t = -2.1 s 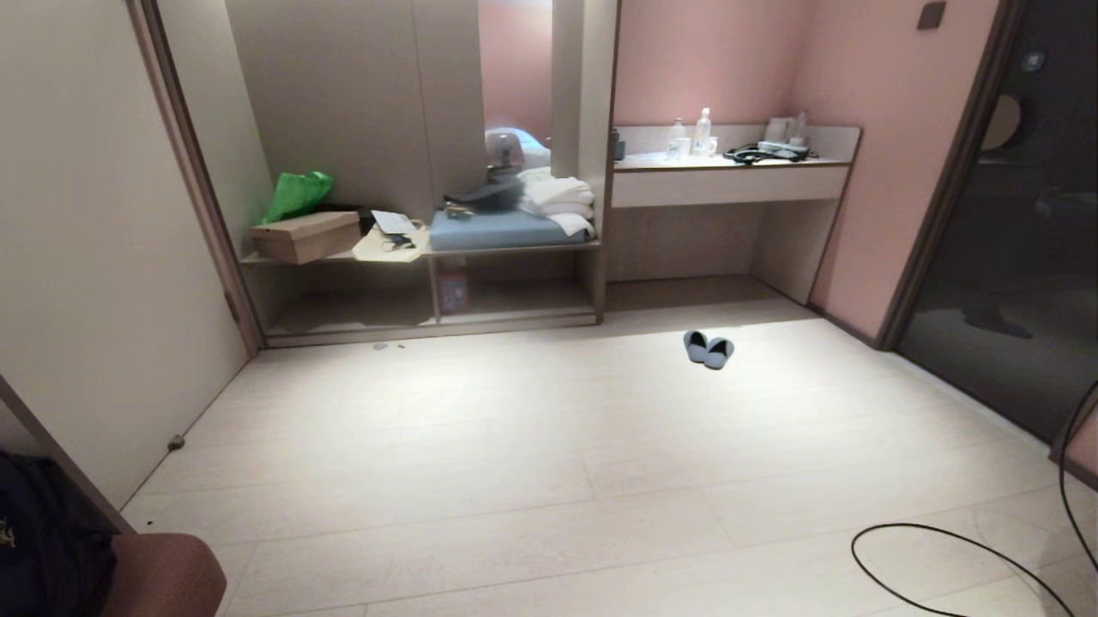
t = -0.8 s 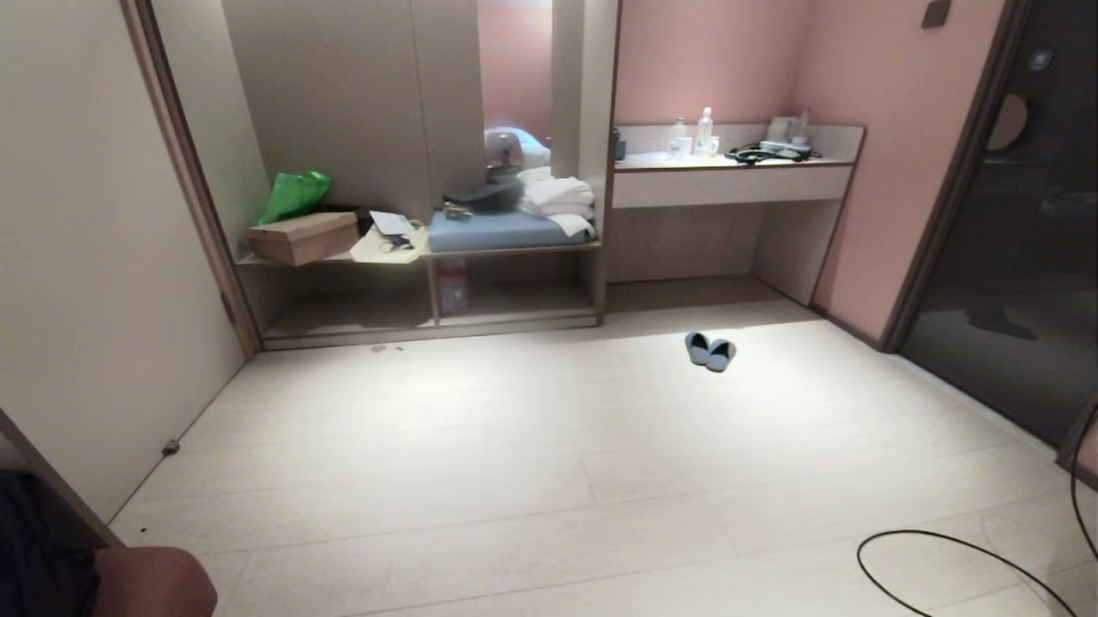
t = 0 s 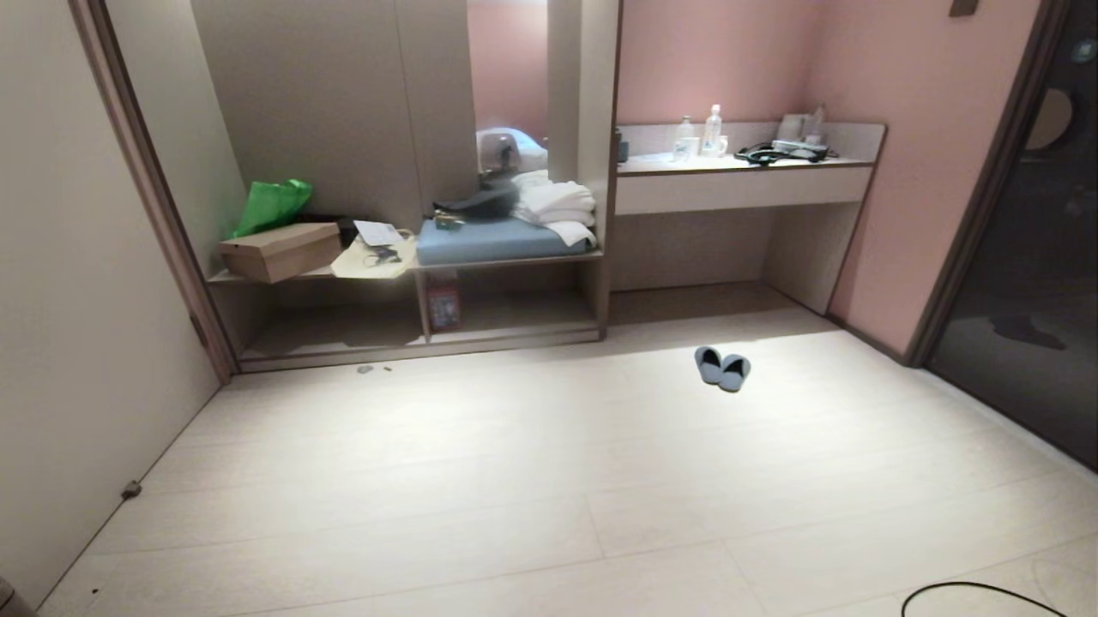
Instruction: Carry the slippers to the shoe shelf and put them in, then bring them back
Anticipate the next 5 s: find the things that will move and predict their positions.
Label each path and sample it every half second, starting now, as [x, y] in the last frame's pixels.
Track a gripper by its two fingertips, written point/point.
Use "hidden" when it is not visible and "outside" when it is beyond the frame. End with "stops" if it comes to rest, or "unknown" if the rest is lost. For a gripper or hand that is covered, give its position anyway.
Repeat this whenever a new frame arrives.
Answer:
grey slipper: [709, 365] [718, 380] [726, 394] [737, 410] [748, 429] [763, 450] [778, 473] [797, 503] [815, 530] [828, 550] [790, 535]
grey slipper: [734, 372] [744, 388] [755, 403] [768, 421] [783, 442] [798, 464] [816, 491] [838, 521] [859, 549] [876, 573] [834, 554]

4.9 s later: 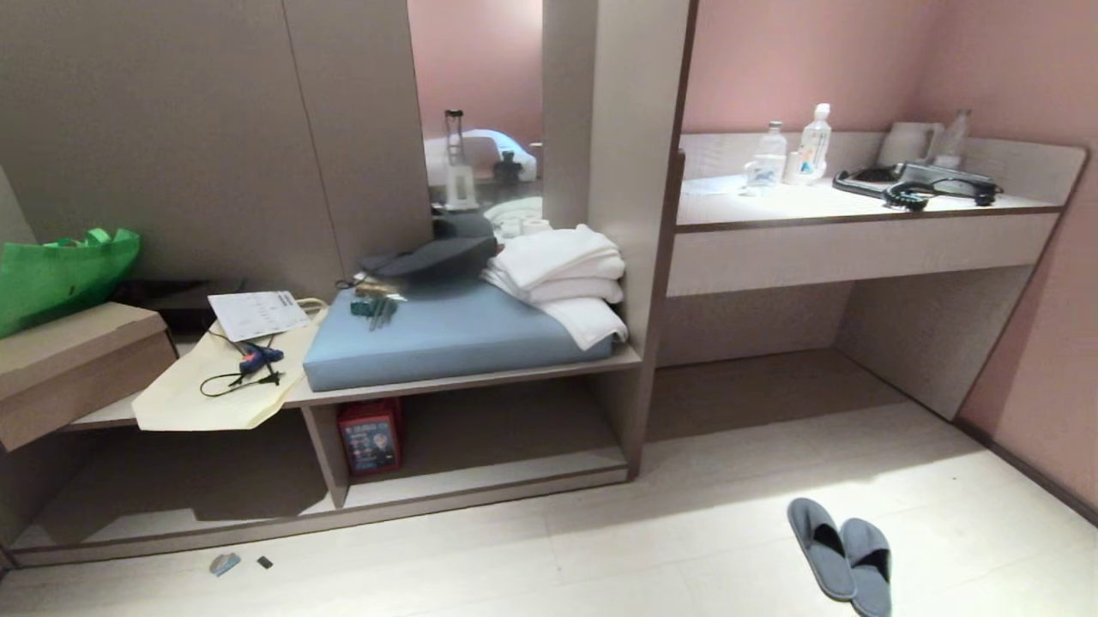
grey slipper: [822, 548] [702, 498] [594, 475] [538, 472] [528, 471] [528, 482] [528, 512] [528, 526] [527, 528] [527, 524] [527, 497]
grey slipper: [868, 571] [739, 509] [627, 476] [571, 470] [561, 470] [561, 480] [563, 509] [565, 522] [567, 524] [568, 521] [568, 493]

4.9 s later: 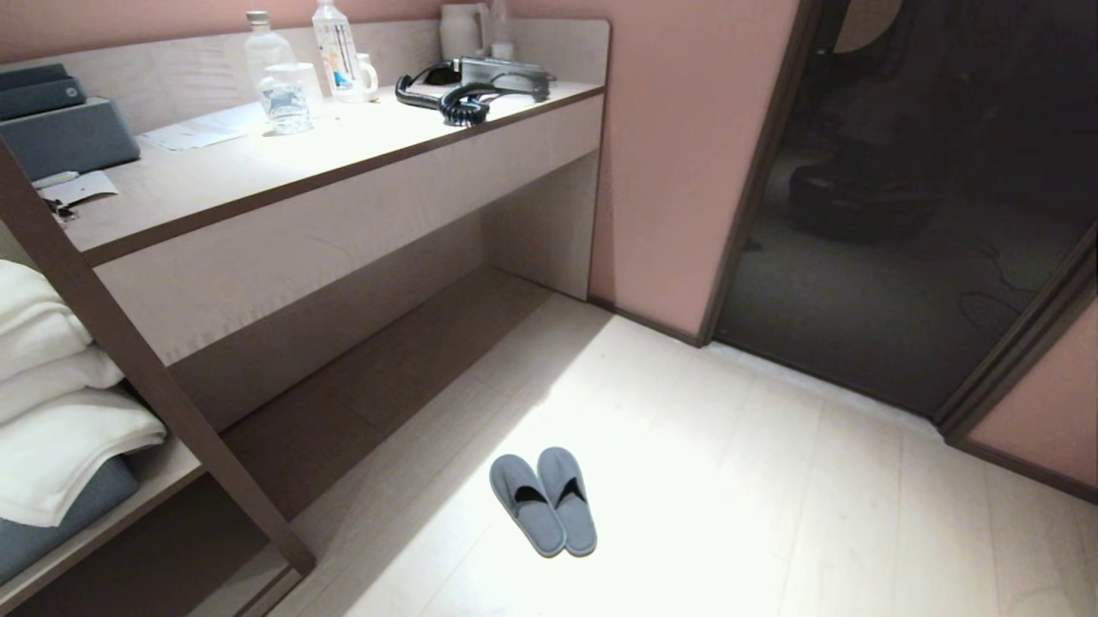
grey slipper: [527, 504] [527, 477] [525, 451] [525, 425] [524, 399] [523, 374] [523, 347] [521, 321] [519, 294] [516, 264] [513, 231]
grey slipper: [568, 500] [568, 473] [569, 446] [570, 420] [571, 394] [572, 368] [574, 342] [576, 314] [579, 285] [584, 256] [588, 222]

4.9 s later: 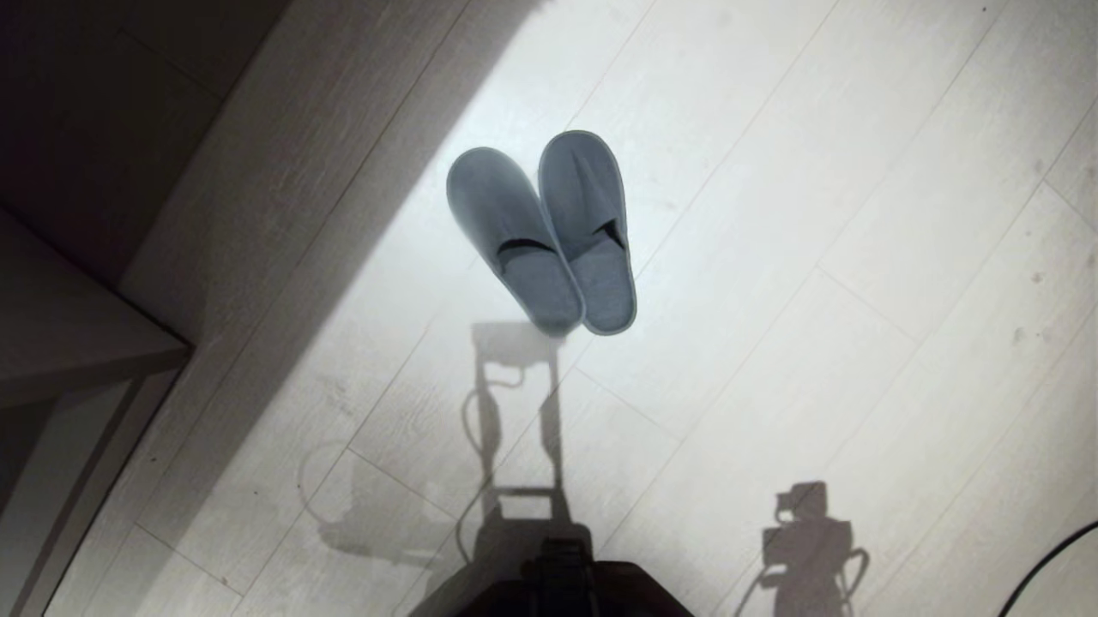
grey slipper: [515, 240] [510, 206] [510, 202] [510, 201] [510, 201] [510, 201] [510, 201] [510, 200] stops
grey slipper: [587, 231] [593, 196] [594, 192] [594, 190] [594, 190] [594, 190] [594, 190] [594, 190] [595, 180] [596, 170] [596, 164]
robot's right gripper: outside outside outside [1024, 435]/[1027, 434] [841, 315]/[842, 314] [704, 226]/[705, 226] [630, 222]/[639, 218] [566, 231]/[603, 214] [535, 253]/[596, 226] [539, 237]/[612, 210] [536, 224]/[614, 192]

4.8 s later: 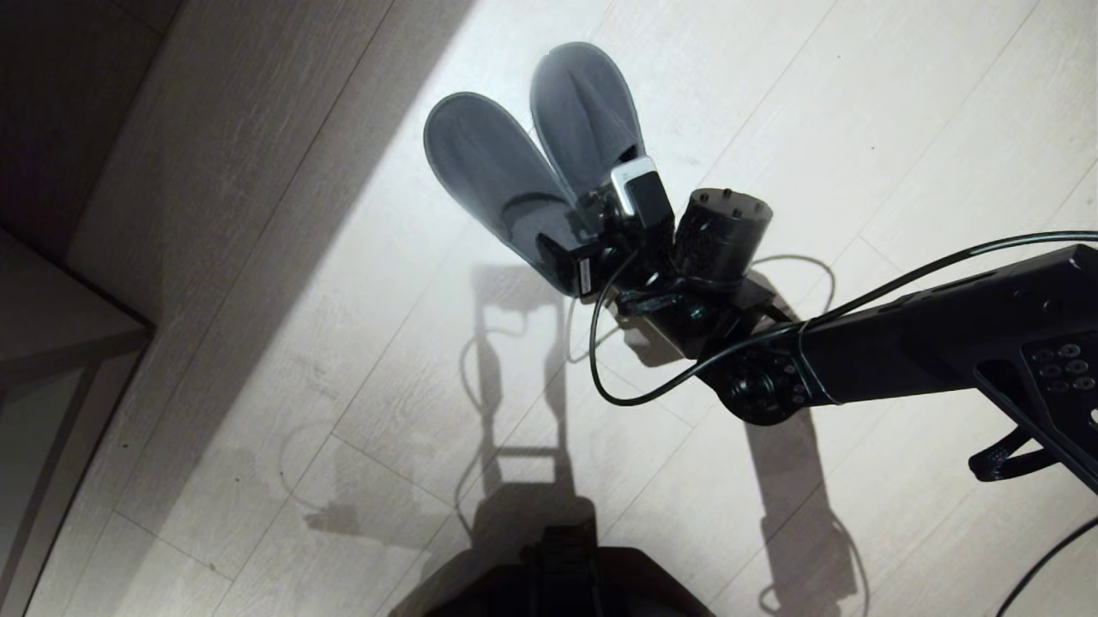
grey slipper: [510, 192] [509, 191] [508, 191] [506, 189] [496, 192] [471, 206] [463, 217] [456, 226] stops
grey slipper: [597, 165] [595, 162] [593, 160] [588, 158] [578, 159] [561, 167] [565, 158] [568, 151] [568, 151] [559, 159] [551, 163]
robot's right gripper: [539, 230]/[615, 200] [538, 217]/[617, 182] [536, 208]/[613, 173] [538, 195]/[601, 162] [551, 192]/[584, 173] [568, 168]/[570, 167] [569, 156]/[571, 155] [547, 161]/[560, 155] [516, 180]/[568, 153] [481, 201]/[546, 169] [461, 217]/[527, 182]

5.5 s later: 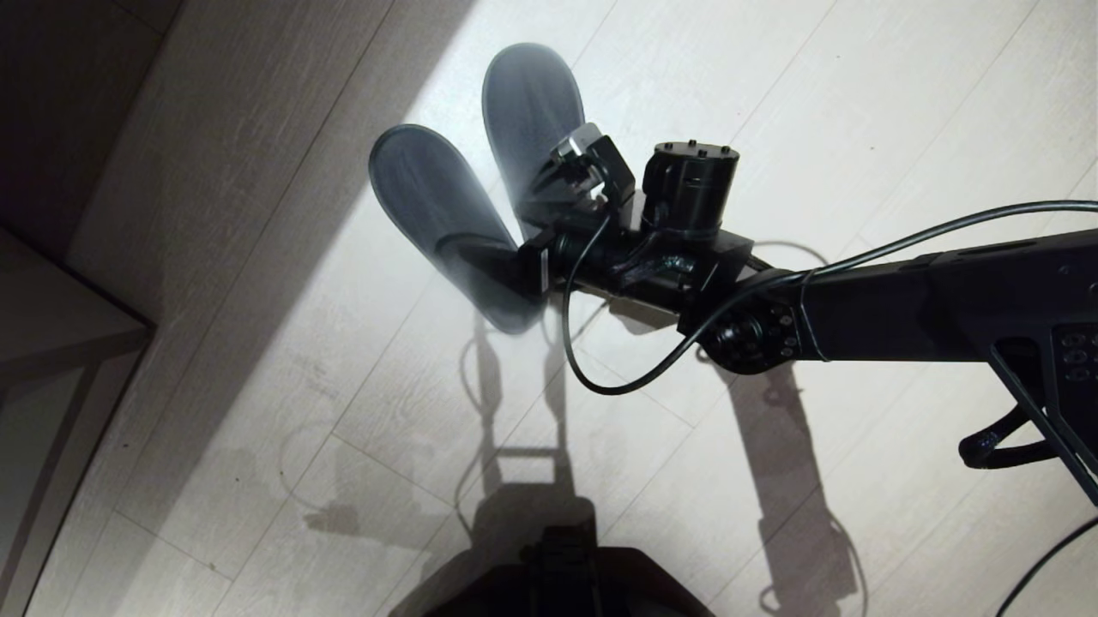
robot's right gripper: [452, 242]/[515, 199] [466, 266]/[524, 220] [435, 245]/[509, 187] [412, 276]/[494, 217] [460, 313]/[543, 267] [486, 275]/[570, 241] [460, 251]/[542, 211] [481, 228]/[563, 191] [485, 206]/[568, 170] stops

